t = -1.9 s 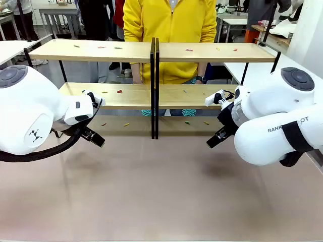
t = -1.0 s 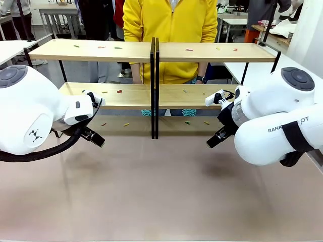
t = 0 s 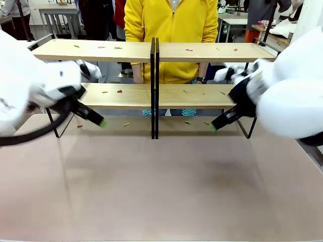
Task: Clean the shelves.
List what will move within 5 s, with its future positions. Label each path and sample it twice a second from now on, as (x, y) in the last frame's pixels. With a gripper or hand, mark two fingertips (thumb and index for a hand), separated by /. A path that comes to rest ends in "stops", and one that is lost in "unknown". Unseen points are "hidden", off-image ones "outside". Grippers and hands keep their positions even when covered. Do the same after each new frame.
turquoise microfiber duster: (146, 100) (147, 99) (154, 84) (160, 27) hidden hidden hidden hidden (135, 8) stops
hand on the left: (144, 94)/(141, 99) (145, 92)/(142, 98) (152, 73)/(149, 80) (159, 21)/(162, 27) outside (145, 0)/(152, 0) (145, 3)/(151, 5) (143, 9)/(149, 12) (142, 12)/(148, 17) (143, 9)/(149, 14) (143, 8)/(149, 13)
robot's left gripper: (102, 122)/(83, 112) (40, 48)/(14, 37) (24, 43)/outside (48, 59)/(17, 47) (47, 26)/(12, 19) (55, 15)/(21, 10) (55, 18)/(22, 14) stops
robot's right gripper: (233, 119)/(213, 128) (284, 64)/(251, 73) (300, 53)/(264, 61) (279, 49)/(245, 54) (277, 46)/(242, 51) (277, 47)/(243, 52) (277, 47)/(243, 52) (274, 51)/(238, 53) (266, 40)/(228, 43) (268, 22)/(227, 30) (273, 26)/(233, 35)

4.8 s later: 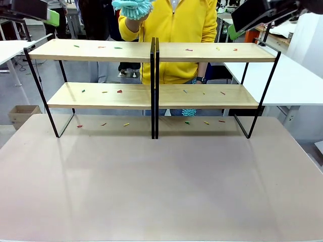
hand on the left: (143, 8)/(149, 13) (143, 8)/(149, 13) (143, 9)/(149, 14) (142, 10)/(148, 15) (142, 11)/(148, 16) (142, 12)/(147, 17) (141, 13)/(147, 18) (141, 13)/(147, 18) (142, 12)/(148, 16) (143, 9)/(149, 10) (144, 7)/(151, 5)
robot's left gripper: (55, 18)/(22, 14) (55, 18)/(22, 14) (55, 18)/(22, 14) (55, 18)/(23, 15) (67, 13)/(57, 36) (73, 16)/(65, 45) outside/(85, 29) outside/(115, 28) (125, 0)/(123, 23) outside/(124, 17) (127, 7)/(127, 12)

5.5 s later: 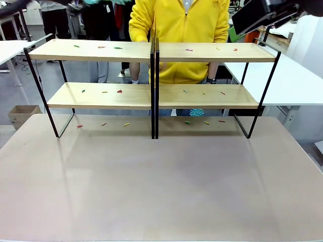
turquoise microfiber duster: (105, 0) hidden hidden hidden hidden hidden hidden (78, 13) (84, 16) (104, 18) (131, 18)
turquoise microfiber duster: (199, 100) (198, 106) (199, 106) (195, 107) (176, 105) (170, 91) (170, 64) (169, 69) (182, 74) (200, 76) (217, 79)
hand on the left: (165, 64)/(161, 71) (143, 103)/(140, 109) (145, 106)/(142, 113) (148, 107)/(145, 114) (155, 95)/(152, 102) (156, 70)/(153, 76) (159, 42)/(156, 49) (171, 43)/(168, 50) (187, 46)/(183, 54) (199, 51)/(197, 59) (209, 57)/(207, 66)
hand on the right: (203, 94)/(206, 101) (202, 106)/(204, 114) (200, 109)/(205, 115) (197, 110)/(202, 115) (191, 104)/(192, 111) (203, 97)/(205, 104) (201, 92)/(203, 100) (197, 90)/(199, 98) (199, 90)/(201, 98) (200, 90)/(202, 97) (202, 90)/(204, 98)
robot's left gripper: outside outside outside outside outside outside outside (16, 3)/(14, 7) (68, 16)/(65, 19) (70, 15)/(67, 19) (121, 27)/(117, 29)

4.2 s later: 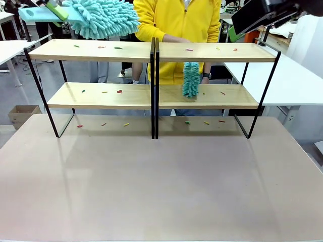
turquoise microfiber duster: (88, 18) (115, 18) (142, 18) (160, 16) (161, 17) (172, 25) (187, 35) (207, 43) (235, 49) (214, 42) (185, 20)
turquoise microfiber duster: (191, 74) (207, 77) (223, 80) (235, 82) (225, 76) (197, 86) (166, 99) (147, 106) hidden hidden (163, 72)
small purple clip: (189, 50) (189, 50) (189, 50) (189, 50) (189, 50) hidden hidden hidden hidden (265, 116) (258, 165)
small yellow clip: (218, 49) (218, 49) (218, 49) (218, 49) (218, 49) (218, 49) (218, 49) (218, 49) hidden (246, 131) (239, 164)
small orange clip: (235, 49) (235, 49) (235, 49) (235, 49) (235, 49) (235, 49) (235, 49) (235, 49) hidden hidden (239, 136)
small yellow clip: (203, 93) hidden hidden hidden (271, 138) stops
small pink clip: (223, 93) hidden hidden hidden (263, 131) stops
hand on the left: (194, 47)/(190, 54) (203, 53)/(201, 62) (212, 59)/(211, 69) (219, 62)/(218, 72) (208, 60)/(204, 67) (184, 73)/(180, 79) (157, 89)/(154, 95) (141, 102)/(138, 108) (140, 110)/(137, 116) (147, 88)/(143, 95) (151, 54)/(147, 60)
hand on the right: (199, 90)/(201, 97) (201, 90)/(203, 98) (202, 90)/(204, 98) (204, 91)/(206, 98) (207, 93)/(209, 100) (204, 97)/(205, 105) (198, 103)/(199, 110) (195, 107)/(196, 114) (196, 110)/(199, 116) (200, 106)/(202, 112) (205, 100)/(207, 107)
robot's left gripper: (67, 17)/(64, 21) (88, 10)/(84, 13) (137, 35)/(133, 37) (159, 21)/(155, 23) (160, 22)/(155, 25) (169, 31)/(165, 33) (189, 47)/(184, 49) (210, 48)/(206, 50) (218, 48)/(213, 51) (197, 39)/(193, 42) (162, 10)/(159, 15)

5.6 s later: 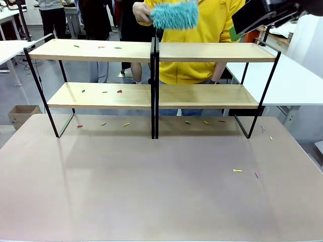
turquoise microfiber duster: (170, 15) (141, 10) (132, 30) (102, 25) (70, 24) (46, 30) hidden hidden hidden hidden (145, 102)
small green clip: (76, 46) (76, 46) (76, 46) (76, 46) (62, 47) hidden hidden hidden hidden (63, 158) (63, 158)
small pink clip: (101, 47) (101, 47) (101, 47) (97, 47) (64, 48) (43, 64) (46, 85) (50, 107) (53, 128) (56, 149) (57, 153)
small green clip: (118, 48) (118, 48) (118, 48) hidden hidden hidden hidden hidden hidden (39, 162) (39, 162)
hand on the left: (151, 11)/(150, 19) (143, 0)/(137, 3) (133, 9)/(126, 14) (104, 3)/(96, 7) (65, 0)/(58, 2) (34, 2)/(27, 9) (58, 27)/(52, 34) (82, 53)/(77, 59) (106, 78)/(102, 85) (130, 104)/(128, 110) (140, 87)/(137, 94)
hand on the right: (207, 98)/(209, 105) (204, 96)/(206, 103) (200, 96)/(202, 103) (197, 97)/(199, 104) (194, 97)/(196, 104) (192, 96)/(193, 103) (192, 100)/(194, 106) (192, 103)/(194, 110) (193, 106)/(195, 113) (193, 109)/(196, 116) (193, 100)/(195, 107)

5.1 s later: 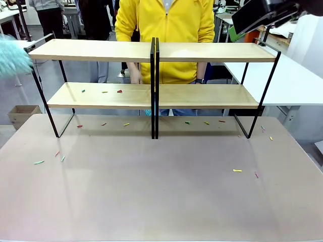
turquoise microfiber duster: (1, 55) (6, 85) (12, 115) (17, 145) (23, 175) (51, 168) (78, 162) (101, 159) (122, 154) (127, 150) (125, 148)
turquoise microfiber duster: (145, 102) (166, 103) (187, 104) (208, 104) (229, 105) (228, 102) (213, 100) (178, 103) (152, 105) hidden hidden
small green clip: (187, 122) hidden hidden hidden hidden hidden hidden hidden (245, 124) stops
small yellow clip: (206, 123) hidden hidden hidden hidden hidden hidden hidden (242, 123) stops
small red clip: (222, 121) hidden hidden hidden hidden hidden hidden hidden (240, 119) stops
hand on the left: (141, 82)/(138, 89) (161, 81)/(158, 88) (181, 80)/(178, 87) (201, 79)/(198, 86) (221, 78)/(218, 85) (219, 72)/(214, 82) (205, 72)/(200, 82) (173, 81)/(169, 89) (150, 92)/(147, 99) (144, 104)/(140, 110) (141, 110)/(137, 116)
hand on the right: (193, 97)/(194, 105) (197, 97)/(199, 104) (201, 96)/(203, 103) (206, 95)/(208, 102) (210, 94)/(212, 101) (210, 94)/(212, 101) (210, 95)/(212, 102) (209, 97)/(211, 104) (203, 102)/(203, 109) (197, 109)/(198, 115) (196, 111)/(199, 116)
robot's left gripper: outside outside outside outside outside outside (68, 183)/(63, 183) (102, 185)/(97, 185) (108, 182)/(104, 182) (117, 176)/(113, 176) (117, 169)/(113, 169)

